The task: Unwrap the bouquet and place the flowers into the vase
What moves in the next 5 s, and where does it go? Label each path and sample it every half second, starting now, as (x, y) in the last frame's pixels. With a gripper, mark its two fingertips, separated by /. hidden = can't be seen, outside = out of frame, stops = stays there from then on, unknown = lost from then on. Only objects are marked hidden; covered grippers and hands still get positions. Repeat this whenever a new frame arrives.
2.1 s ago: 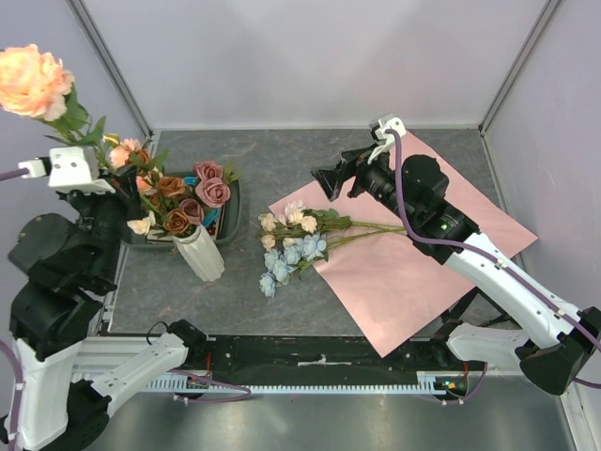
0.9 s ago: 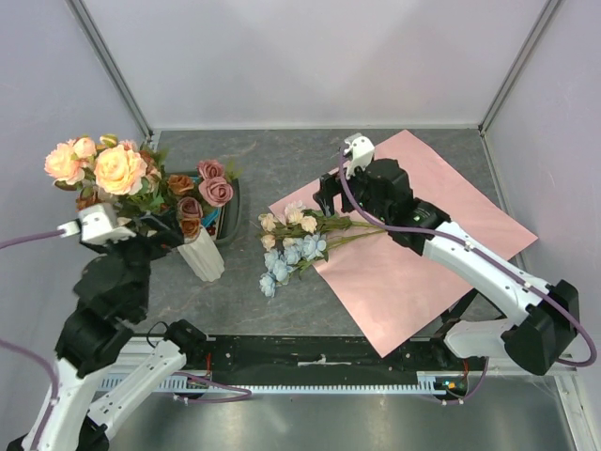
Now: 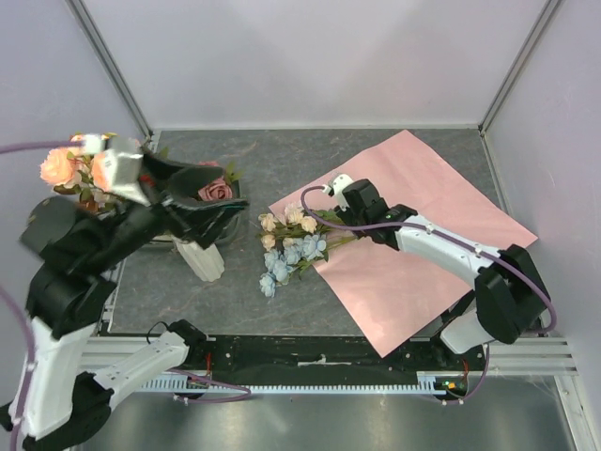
robot's left gripper: (227, 169)/(249, 196) (275, 202)/(288, 225) (280, 201)/(292, 223) (282, 201)/(294, 222) (281, 194)/(294, 215) (283, 193)/(296, 212) (283, 196)/(295, 215) stops
robot's right gripper: (355, 224)/(363, 217) (362, 230)/(367, 225) (361, 227)/(364, 222) (350, 219)/(353, 216) (353, 194)/(353, 194) (364, 203)/(374, 193) (353, 210)/(362, 199) (349, 217)/(359, 204) (347, 211)/(357, 197) (342, 224)/(351, 210) (341, 216)/(342, 215)

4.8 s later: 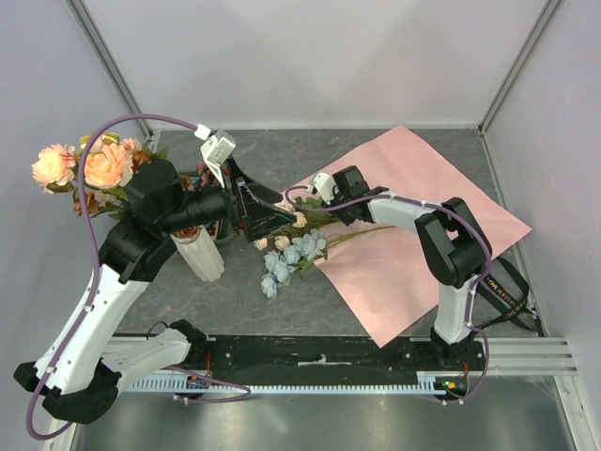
peach peony stem: (96, 179) (96, 179) (96, 179) (96, 179) (96, 179) (96, 179) (96, 179) (96, 179) (96, 179) (96, 178) (107, 185)
pale pink peony stem: (325, 210) (325, 207) (325, 207) (324, 206) (321, 201) (321, 200) (320, 199) (319, 197) (318, 179) (324, 142) (336, 92)
pink wrapping paper: (399, 228) (398, 227) (398, 226) (397, 225) (392, 220) stops
robot's left gripper: (283, 198)/(295, 217) (283, 199)/(295, 217) (283, 199)/(296, 217) (283, 200)/(295, 219) (283, 201)/(295, 220) (283, 201)/(295, 220) (284, 202)/(296, 220) (284, 202)/(296, 220) (284, 203)/(296, 221) (283, 198)/(294, 216) (322, 174)/(336, 185)
robot's right gripper: (341, 218)/(344, 213) (347, 208)/(347, 208) (347, 198)/(354, 188) (348, 210)/(354, 200) (341, 207)/(345, 200) (341, 202)/(341, 202) (340, 202)/(346, 188) (334, 204)/(337, 195) (336, 201)/(336, 201) (353, 160)/(353, 160) (351, 135)/(351, 135)

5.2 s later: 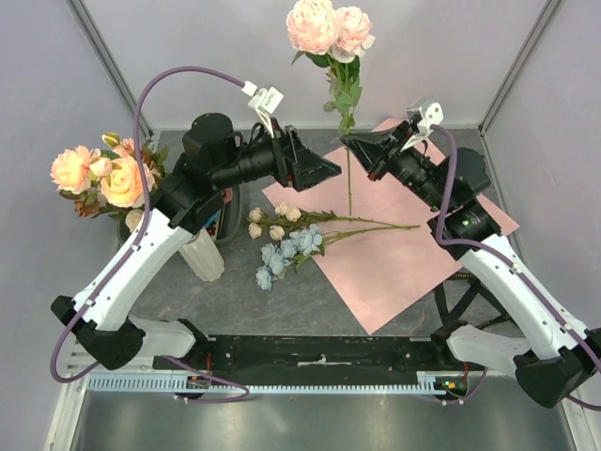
peach peony stem: (111, 188) (113, 188) (107, 188) (107, 191) (107, 191) (104, 189) (99, 183) (90, 183) (102, 190) (96, 210) (97, 215)
pale pink peony stem: (338, 80) (308, 92) (264, 105) (107, 176) (105, 173) (105, 183) (129, 189) (137, 203) (165, 220) (183, 218) (185, 226)
robot's left gripper: (323, 160)/(339, 169) (323, 138)/(335, 145) (302, 158)/(302, 158) (174, 204)/(174, 204) (161, 194)/(161, 194) (155, 184)/(155, 184) (169, 192)/(169, 192) (173, 213)/(173, 213) (173, 225)/(194, 225) (161, 224)/(183, 237) (174, 196)/(190, 230)
robot's right gripper: (345, 135)/(345, 135) (323, 161)/(323, 161) (320, 177)/(343, 149) (328, 166)/(359, 152) (326, 168)/(357, 155) (326, 170)/(357, 157) (326, 169)/(357, 156) (321, 186)/(351, 169) (327, 232)/(348, 211) (350, 219)/(364, 204) (349, 222)/(361, 209)

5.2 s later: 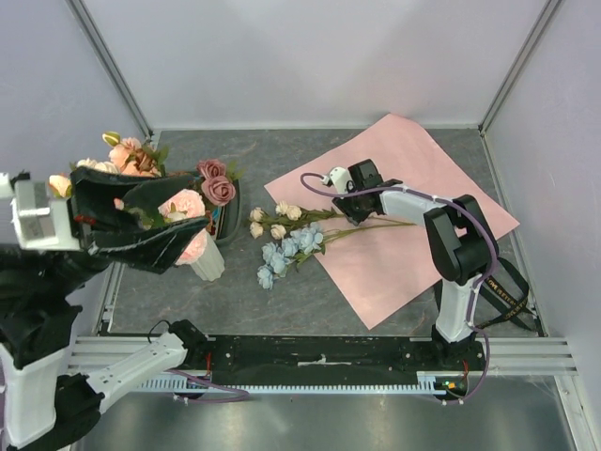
pale pink peony stem: (186, 228) (182, 231) (183, 230) (192, 231) (190, 233) (189, 234) (198, 234) (210, 231) (204, 229) (194, 228) (189, 227)
cream rose stem: (315, 219) (317, 203) (352, 165) (361, 182) (363, 186) (364, 186) (379, 128) (358, 83) (322, 88) (285, 92) (173, 112)
robot's left gripper: (196, 175)/(210, 212) (265, 133)/(276, 163) (289, 134)/(300, 155) (313, 155)/(324, 163) (306, 157)/(316, 167) (307, 163)/(317, 173) (314, 166)/(325, 174) (327, 162)/(342, 168) (314, 132)/(329, 135) (319, 119)/(319, 119) (221, 171)/(221, 171)
robot's right gripper: (350, 220)/(355, 214) (352, 217)/(352, 217) (375, 165)/(375, 165) (370, 158)/(373, 157) (372, 210)/(393, 210) (380, 227)/(384, 227) (383, 193)/(383, 193) (354, 161)/(354, 161) (333, 179)/(333, 179) (318, 196)/(318, 196) (326, 179)/(358, 162)

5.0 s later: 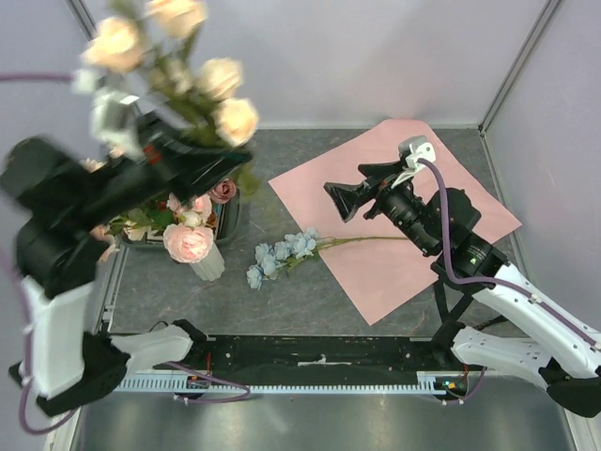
peach peony stem: (98, 220) (98, 220) (98, 220) (97, 220) (95, 222) (94, 221) (89, 219) (86, 211) (88, 203) (88, 206) (87, 209)
cream rose stem: (186, 94) (60, 275) (117, 165) (70, 169) (117, 171) (134, 178) (158, 194) (150, 202) (148, 203) (151, 204) (154, 205)
light blue flower stem: (309, 251) (309, 251) (309, 251) (309, 251) (309, 251) (309, 251) (309, 251) (309, 251) (309, 250) (307, 241) (304, 193)
robot's left gripper: (251, 151)/(251, 151) (88, 257)/(88, 257) (159, 182)/(159, 182) (122, 163)/(122, 163) (151, 167)/(151, 167) (164, 176)/(164, 176) (180, 204)/(180, 204) (153, 208)/(182, 213) (94, 201)/(126, 229) (187, 159)/(209, 199) (205, 145)/(227, 181)
robot's right gripper: (327, 182)/(357, 165) (310, 185)/(341, 171) (311, 184)/(343, 170) (312, 183)/(344, 169) (313, 183)/(344, 169) (313, 185)/(344, 171) (312, 191)/(342, 177) (317, 232)/(343, 214) (340, 242)/(357, 223) (333, 244)/(334, 242) (337, 202)/(337, 202)

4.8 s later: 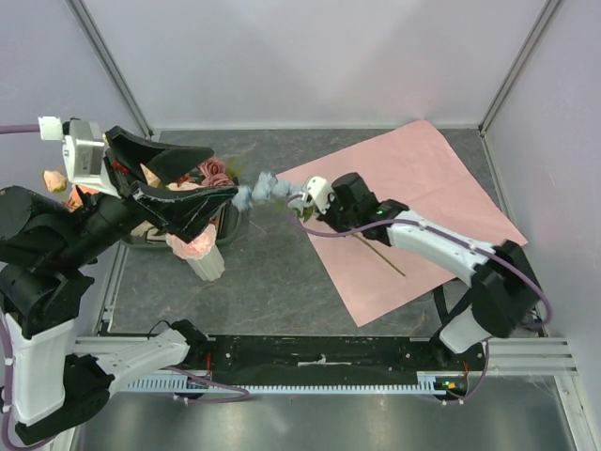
pale pink peony stem: (193, 224) (193, 224) (193, 224) (193, 224) (193, 224) (192, 224) (192, 225) (189, 225) (185, 228) stops
cream rose stem: (153, 205) (158, 207) (162, 209) (165, 209) (165, 209) (161, 209) (154, 206) (149, 206) (144, 207) stops
light blue flower stem: (300, 209) (313, 157) (326, 106) (316, 116) (321, 133) (310, 149) (283, 168) (255, 149) (240, 146) (229, 148) (218, 148)
robot's left gripper: (216, 150)/(238, 184) (218, 131)/(240, 166) (293, 132)/(313, 151) (316, 147)/(316, 147) (316, 166)/(316, 166) (312, 166)/(313, 169) (170, 164)/(183, 196) (143, 170)/(162, 193) (138, 173)/(159, 188) stops
robot's right gripper: (330, 221)/(330, 221) (342, 169)/(342, 169) (317, 171)/(317, 171) (301, 189)/(302, 181) (290, 197)/(296, 175) (291, 198)/(291, 198) (247, 209)/(247, 209) (223, 183)/(223, 183) (213, 186)/(213, 186) (208, 183)/(208, 183) (206, 185)/(206, 185)

